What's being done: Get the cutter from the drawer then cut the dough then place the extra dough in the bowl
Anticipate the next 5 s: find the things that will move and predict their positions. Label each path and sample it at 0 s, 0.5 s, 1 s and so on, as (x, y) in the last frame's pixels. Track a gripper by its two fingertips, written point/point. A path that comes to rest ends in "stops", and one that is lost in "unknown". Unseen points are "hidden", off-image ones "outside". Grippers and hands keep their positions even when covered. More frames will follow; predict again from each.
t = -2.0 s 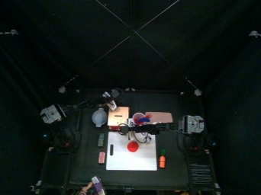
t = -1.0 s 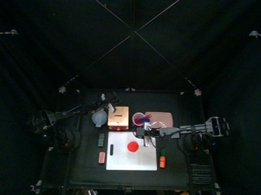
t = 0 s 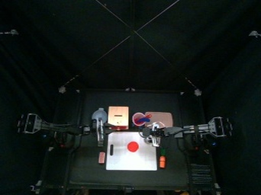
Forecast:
left gripper: (116, 128)/(116, 131) (116, 128)/(116, 131) (116, 128)/(116, 131) (116, 128)/(116, 131) (115, 128)/(115, 131) (116, 128)/(116, 131) (116, 129)/(116, 131) (122, 135)/(122, 141) (127, 141)/(127, 148) (129, 142)/(129, 149) (130, 143)/(130, 150)
right gripper: (147, 138)/(147, 136) (147, 138)/(147, 136) (141, 141)/(141, 138) (135, 144)/(134, 142) (133, 146)/(133, 143) (133, 146)/(133, 144) (133, 147)/(133, 143) (136, 147)/(134, 142) stops

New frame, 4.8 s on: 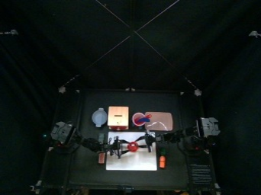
right gripper: (137, 147)/(135, 141) (135, 147)/(134, 142) (135, 148)/(134, 142) (135, 146)/(134, 144) (135, 146)/(134, 144) (135, 146)/(134, 144) stops

